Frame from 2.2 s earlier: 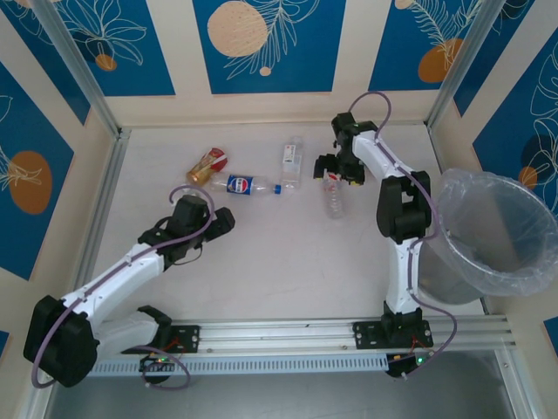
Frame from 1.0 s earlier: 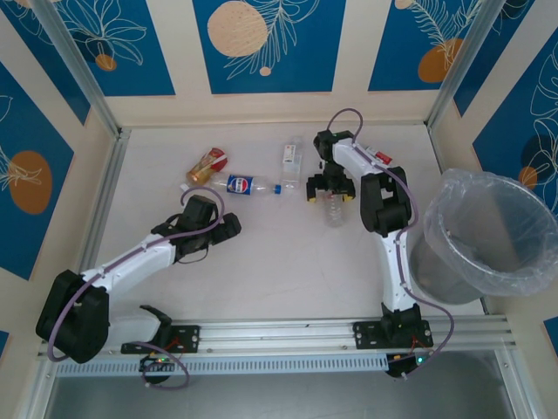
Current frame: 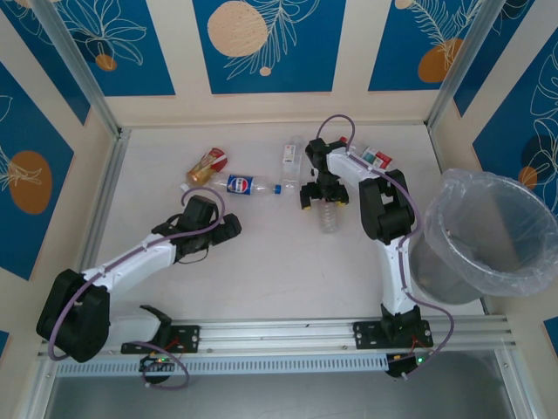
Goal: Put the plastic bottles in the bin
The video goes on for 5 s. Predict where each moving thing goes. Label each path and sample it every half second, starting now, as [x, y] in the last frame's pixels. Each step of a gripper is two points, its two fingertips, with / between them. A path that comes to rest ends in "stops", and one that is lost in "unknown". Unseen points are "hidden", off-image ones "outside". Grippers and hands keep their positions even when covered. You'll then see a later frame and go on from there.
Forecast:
clear bottle with white cap and red-white label: [327, 203] [326, 203] [322, 206] [319, 212] [319, 215] [321, 203] [336, 185] [373, 164] [419, 150] [494, 166] [521, 190]
robot's left gripper: [207, 238]/[234, 226] [207, 239]/[234, 227] [207, 239]/[234, 227] [207, 239]/[234, 227] [207, 240]/[234, 228] [208, 240]/[235, 228] [215, 238]/[241, 225] [221, 233]/[247, 221] [225, 231]/[251, 219] [225, 216]/[252, 206] [222, 205]/[250, 195]
robot's right gripper: [309, 211]/[335, 208] [309, 213]/[334, 209] [310, 213]/[328, 210] [308, 216]/[325, 214] [306, 220]/[320, 219] [308, 214]/[321, 214] [314, 193]/[327, 192] [346, 163]/[358, 165] [403, 148]/[416, 152] [480, 157]/[498, 167] [513, 180]/[530, 194]

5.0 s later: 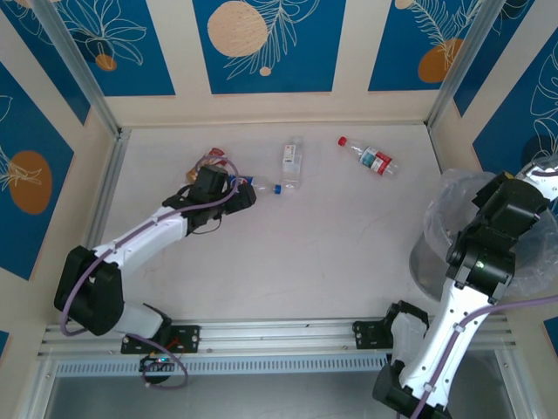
clear bottle with white cap and red-white label: [521, 190] [506, 209] [492, 227] [478, 245] stops
robot's left gripper: [222, 205]/[250, 195] [223, 207]/[250, 196] [220, 209]/[248, 199] [218, 211]/[246, 201] [218, 212]/[245, 201] [210, 214]/[238, 202] [190, 216]/[218, 202] [172, 194]/[202, 183] [164, 182]/[194, 187] [177, 187]/[196, 198] [181, 183]/[195, 192]
robot's right gripper: [513, 179]/[530, 193] [516, 188]/[529, 202] [498, 184]/[524, 217] [493, 184]/[520, 217] [476, 173]/[507, 203] [412, 154]/[447, 170] [349, 164]/[384, 162] [337, 168]/[371, 161] [345, 170]/[379, 162] [351, 171]/[386, 162] [352, 175]/[388, 165]

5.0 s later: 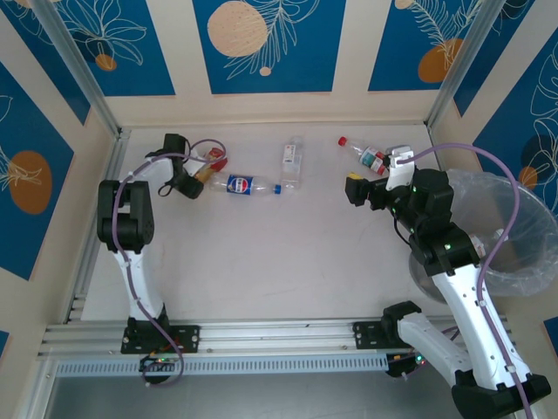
bottle with gold and red label: [206, 168] [206, 168] [197, 174] [184, 178] [194, 195] [252, 189] [271, 184] [291, 179] [306, 175] stops
robot's left gripper: [182, 183]/[195, 192] [187, 187]/[195, 192] [184, 198]/[191, 200] [178, 205]/[187, 205] [192, 227]/[201, 227] [241, 218]/[250, 220] [280, 220]/[286, 224] [294, 216]/[297, 219] [299, 211]/[301, 213] stops
robot's right gripper: [352, 175]/[388, 166] [355, 173]/[391, 165] [349, 175]/[383, 166] [339, 175]/[370, 172] [331, 172]/[359, 173] [311, 175]/[332, 180] [302, 175]/[319, 177] [301, 176]/[312, 173] [303, 171]/[309, 167] stops

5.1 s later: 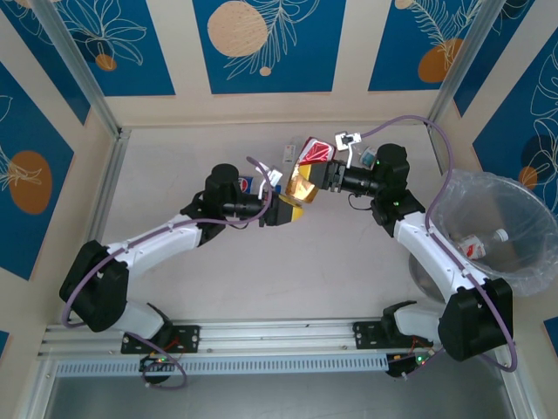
bottle with gold and red label: [309, 173] [311, 172] [318, 175] [349, 170] [379, 165] [427, 165] [477, 180] [507, 195] [479, 215] [460, 227] [459, 229]
robot's left gripper: [301, 210]/[303, 213] [297, 208]/[302, 218] [286, 203]/[296, 218] [259, 189]/[280, 198] [225, 191]/[254, 189] [228, 190]/[257, 188] [227, 188]/[256, 185] [223, 188]/[252, 184] [224, 191]/[251, 185] [222, 194]/[249, 186] [218, 197]/[245, 187]
robot's right gripper: [301, 168]/[305, 166] [304, 167]/[309, 165] [310, 171]/[317, 168] [319, 168]/[330, 165] [350, 160]/[366, 156] [416, 155]/[439, 158] [482, 161]/[510, 171] [515, 191]/[539, 208] [499, 193]/[534, 225] [477, 182]/[511, 211] [431, 163]/[466, 182]

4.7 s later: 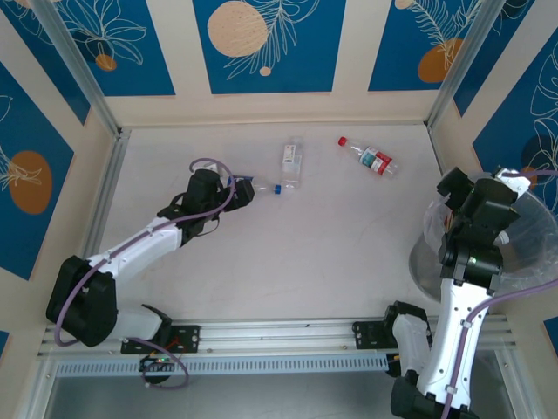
clear bottle with red cap: [370, 157] [370, 157] [370, 157] [369, 158] [369, 159] [361, 161] [351, 164] [342, 170] [337, 185] [334, 198] [337, 193]
robot's left gripper: [220, 196]/[247, 187] [216, 199]/[242, 188] [214, 203]/[239, 191] [203, 202]/[228, 188] [202, 207]/[227, 193] [204, 207]/[228, 192] [202, 209]/[227, 194] [198, 213]/[223, 198] [197, 217]/[221, 202] stops
robot's right gripper: [463, 175]/[499, 202] [410, 157]/[443, 169] [331, 153]/[361, 154] [334, 145]/[362, 145] [355, 146]/[382, 149] [341, 155]/[366, 159] [328, 170]/[348, 171] [331, 181]/[346, 182] [330, 206]/[346, 206] [322, 203]/[342, 203] [325, 203]/[340, 203]

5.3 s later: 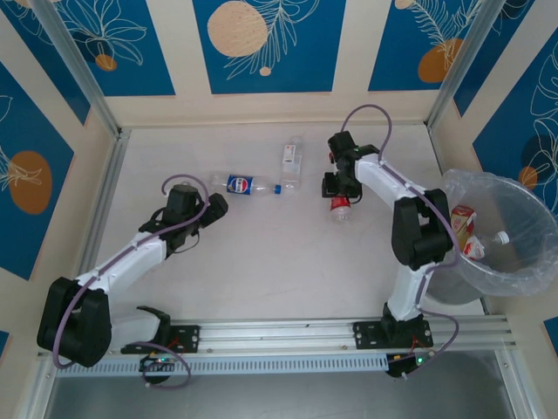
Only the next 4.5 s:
clear bottle with red cap: [338, 189] [344, 172] [371, 162] [426, 160] [483, 171] [495, 183] [485, 221] [484, 248] [485, 253] [485, 253]
robot's left gripper: [196, 219]/[220, 204] [197, 219]/[221, 204] [202, 220]/[225, 205] [207, 219]/[230, 204] [243, 189]/[268, 187] [247, 192]/[272, 191] [247, 191]/[272, 189] [247, 191]/[272, 189] [235, 194]/[262, 190] [225, 201]/[252, 188]
robot's right gripper: [329, 195]/[343, 195] [334, 177]/[348, 177] [345, 162]/[360, 162] [405, 151]/[422, 156] [481, 159]/[499, 172] [492, 177]/[509, 191] [476, 186]/[501, 211] [482, 187]/[510, 220] [437, 160]/[470, 183] [371, 160]/[399, 169]

